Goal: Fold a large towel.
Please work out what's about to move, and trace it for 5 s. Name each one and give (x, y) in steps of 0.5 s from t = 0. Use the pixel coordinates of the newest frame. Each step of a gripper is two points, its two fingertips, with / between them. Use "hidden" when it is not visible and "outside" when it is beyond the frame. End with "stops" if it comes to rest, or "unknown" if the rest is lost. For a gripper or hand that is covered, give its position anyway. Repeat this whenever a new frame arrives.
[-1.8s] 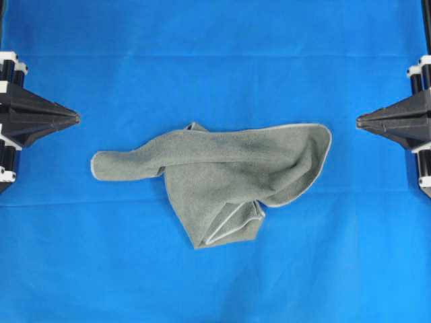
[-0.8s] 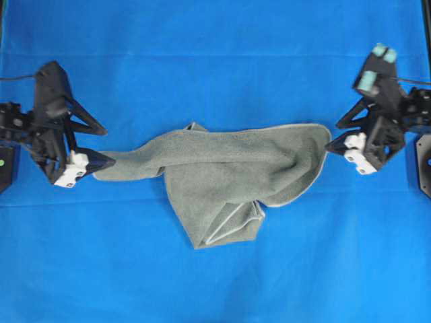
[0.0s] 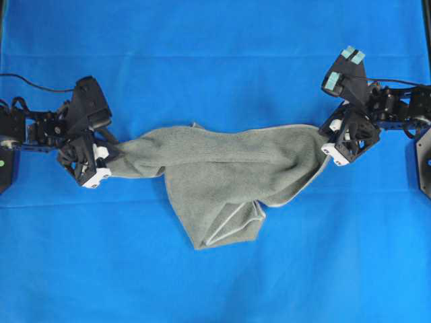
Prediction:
grey towel: (221, 172) (224, 162) (230, 112) (216, 69) (201, 26) (206, 80) (214, 147) (223, 119) (231, 98) (233, 109) (232, 143)
robot's left gripper: (115, 148)/(119, 160) (113, 133)/(115, 138) (92, 66)/(94, 73) outside outside outside outside (75, 18)/(79, 22) outside (102, 70)/(104, 76) (112, 154)/(113, 160)
robot's right gripper: (318, 135)/(324, 126) (324, 114)/(330, 104) (382, 60)/(386, 45) outside outside outside outside (407, 0)/outside outside (393, 27)/(404, 17) (359, 131)/(366, 122)

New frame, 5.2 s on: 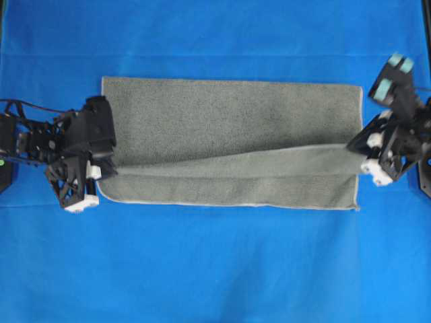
grey towel: (231, 144) (231, 144) (230, 147) (230, 147) (230, 146) (232, 133) (248, 107) (254, 111) (247, 124) (285, 126) (333, 126)
robot's left gripper: (115, 170)/(116, 176) (116, 173)/(117, 192) (114, 143)/(114, 184) (125, 73)/(133, 111) (128, 78)/(132, 101) (121, 84)/(122, 90) (124, 76)/(124, 83) (153, 161)/(152, 169) (216, 252)/(213, 261) (319, 245)/(317, 254) (384, 263)/(383, 272)
robot's right gripper: (348, 151)/(353, 141) (341, 189)/(350, 167) (343, 165)/(355, 129) (339, 106)/(362, 76) (334, 101)/(351, 80) (342, 84)/(350, 74) (376, 77)/(384, 64) outside outside outside outside

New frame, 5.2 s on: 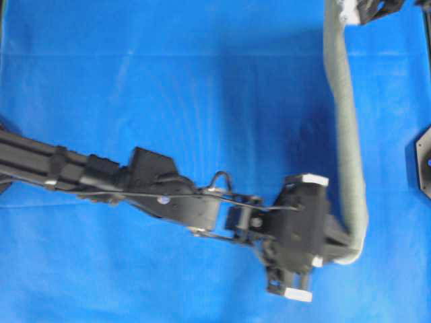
grey towel: (345, 124) (310, 133) (275, 142) (247, 149) (246, 147) (246, 145) (246, 145) (246, 144) (245, 141) (243, 142) (242, 163)
robot's left gripper: (352, 257)/(351, 266) (238, 259)/(238, 266) (218, 250)/(215, 282) (198, 226)/(196, 269) (169, 100)/(171, 144) (175, 25)/(190, 61) (189, 13)/(207, 40) (199, 25)/(202, 30) (204, 3)/(206, 8) (201, 9)/(204, 14) (187, 116)/(187, 122)
robot's right gripper: outside outside (226, 6)/outside (234, 15)/outside (301, 35)/outside (302, 40)/(326, 8) (279, 36)/(301, 9) (281, 29)/(290, 19) (286, 11)/(294, 2) (289, 20)/(298, 10) (293, 116)/(299, 103)

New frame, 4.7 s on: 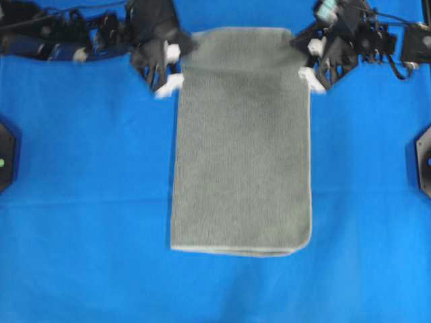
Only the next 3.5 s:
grey towel: (242, 143) (241, 176) (241, 185) (241, 187) (242, 190) stops
robot's left gripper: (195, 49)/(197, 55) (184, 155)/(184, 162) (186, 214)/(186, 220) (193, 222)/(190, 243) (181, 217)/(173, 257) (136, 176)/(124, 220) (71, 126)/(63, 169) (56, 114)/(52, 153)
robot's right gripper: (291, 51)/(299, 39) (292, 158)/(296, 145) (282, 207)/(285, 193) (284, 227)/(288, 203) (298, 250)/(300, 204) (340, 188)/(346, 136) (378, 143)/(387, 95) (372, 137)/(386, 96)

